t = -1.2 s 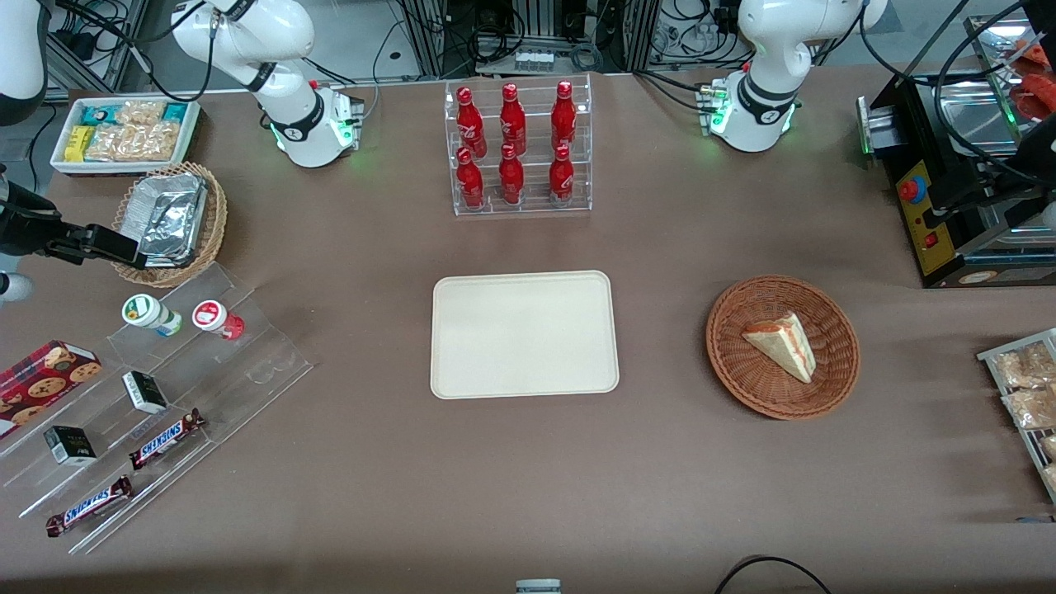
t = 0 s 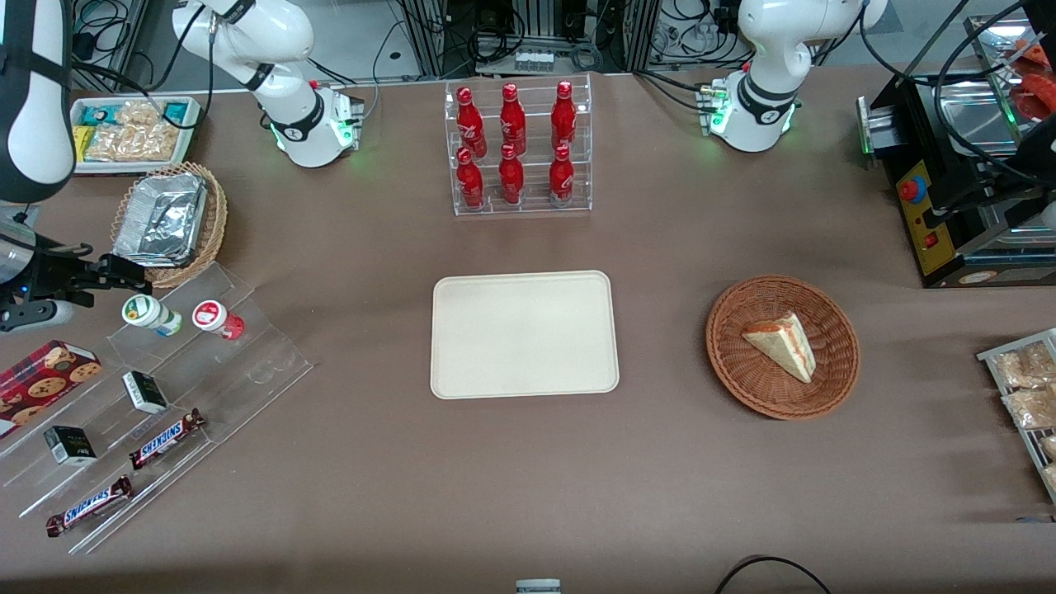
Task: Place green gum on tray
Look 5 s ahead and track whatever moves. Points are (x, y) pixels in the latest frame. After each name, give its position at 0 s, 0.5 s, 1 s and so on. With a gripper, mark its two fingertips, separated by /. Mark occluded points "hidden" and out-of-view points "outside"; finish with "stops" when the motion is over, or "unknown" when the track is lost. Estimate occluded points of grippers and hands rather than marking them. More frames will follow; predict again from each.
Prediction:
green and white gum bottle: (152, 314) (152, 314) (152, 314) (152, 314) (152, 314) (143, 305) hidden hidden hidden (516, 310) hidden
gripper: (95, 301)/(149, 290) (105, 321)/(155, 298) (117, 324)/(165, 299) (119, 323)/(166, 299) (131, 321)/(160, 306) (110, 309)/(140, 291) (182, 295)/(215, 279) (323, 292)/(355, 283) (445, 299)/(475, 296) (501, 305)/(528, 304) (510, 309)/(536, 309)

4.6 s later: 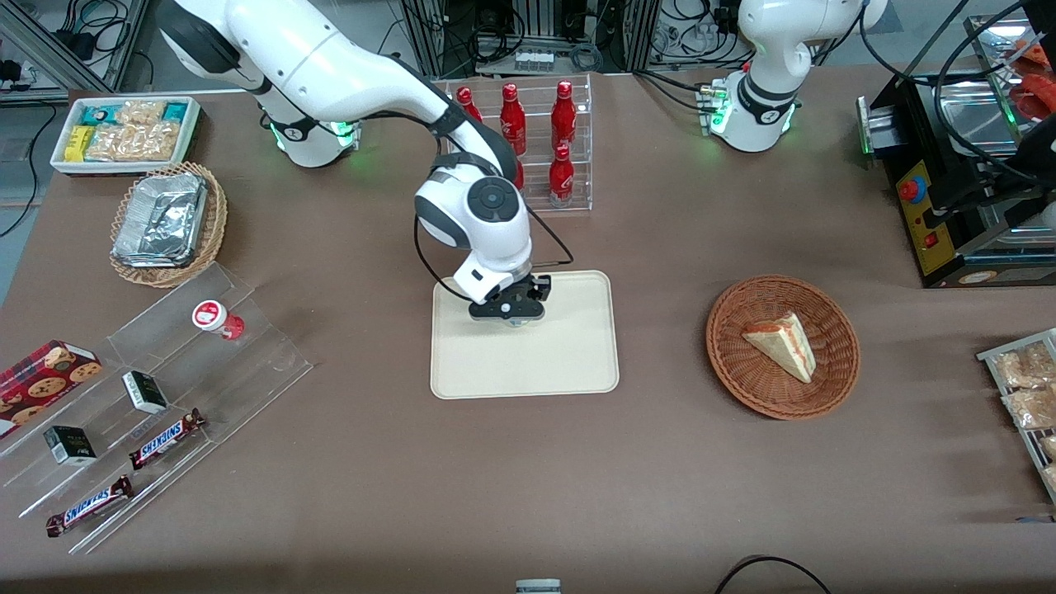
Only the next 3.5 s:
gripper: (503, 306)/(530, 305) (511, 308)/(537, 308) (501, 312)/(544, 313) (442, 316)/(491, 317) (327, 287)/(382, 284) (179, 284)/(237, 278) (112, 282)/(170, 276) (73, 277)/(134, 273)

